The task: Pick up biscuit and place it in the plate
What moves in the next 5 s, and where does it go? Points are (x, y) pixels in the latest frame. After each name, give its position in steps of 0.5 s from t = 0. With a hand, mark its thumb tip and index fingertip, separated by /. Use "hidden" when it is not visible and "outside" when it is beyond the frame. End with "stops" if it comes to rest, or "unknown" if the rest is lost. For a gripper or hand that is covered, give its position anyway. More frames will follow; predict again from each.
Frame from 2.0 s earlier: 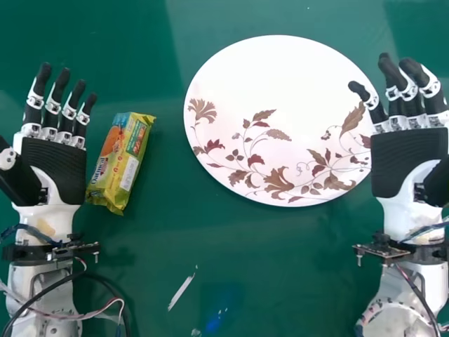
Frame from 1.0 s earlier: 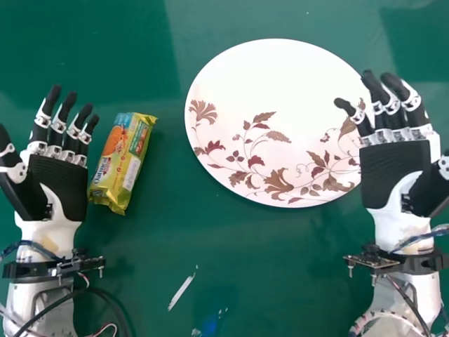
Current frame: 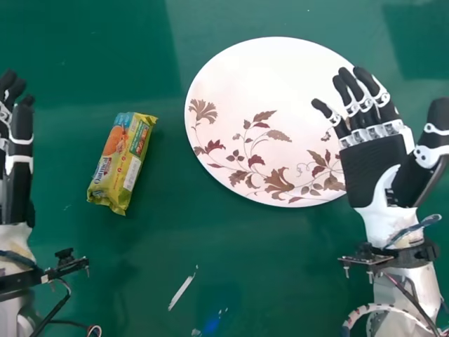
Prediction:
left robot hand: (27, 100)/(11, 72) (66, 111)/(31, 73) (123, 141)/(80, 89) (175, 175)/(129, 114) (180, 182)/(132, 127) (160, 170)/(98, 123) (144, 163)/(74, 122) (136, 164)/(66, 128) (128, 165)/(58, 134) (134, 174)/(70, 147) (139, 180)/(78, 156)
right robot hand: (441, 102)/(358, 70) (447, 113)/(361, 66) (448, 116)/(364, 62) (448, 118)/(371, 58) (448, 122)/(376, 57) (448, 125)/(375, 60) (448, 125)/(371, 62) (448, 120)/(363, 60) (448, 116)/(354, 58) (448, 114)/(352, 60) (448, 121)/(359, 62)

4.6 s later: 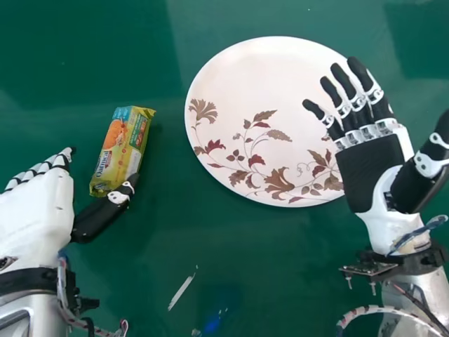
yellow biscuit packet: (122, 155) (122, 155) (122, 155) (124, 155) (126, 155) (126, 155) (126, 155) (124, 156) (116, 156) (108, 156) (106, 157)
left robot hand: (135, 176)/(73, 150) (140, 181)/(80, 158) (145, 183)/(87, 162) (153, 175)/(97, 153) (160, 168)/(104, 146) (159, 168)/(103, 143) (160, 176)/(105, 147) (156, 180)/(101, 151) (138, 175)/(92, 155) (120, 168)/(85, 160) (118, 168)/(82, 162)
right robot hand: (448, 113)/(351, 60) (448, 123)/(361, 62) (448, 130)/(373, 63) (448, 126)/(396, 61) (448, 123)/(418, 58) (448, 123)/(438, 50) (448, 123)/(445, 46) (448, 124)/(448, 45) (448, 126)/(448, 46) outside outside

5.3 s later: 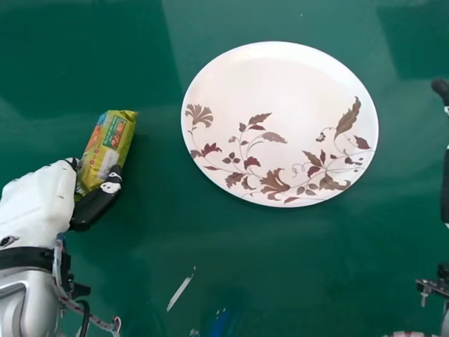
yellow biscuit packet: (104, 157) (107, 153) (109, 138) (114, 119) (131, 99) (154, 81) (177, 66) (200, 67) (223, 69) (243, 85) (264, 100)
left robot hand: (116, 168)/(79, 162) (120, 162)/(83, 160) (123, 147)/(85, 145) (128, 130)/(89, 127) (143, 114)/(104, 108) (166, 99)/(126, 90) (188, 86)/(147, 76) (207, 87)/(169, 75) (227, 87)/(190, 74) (245, 101)/(210, 86) (261, 113)/(231, 98)

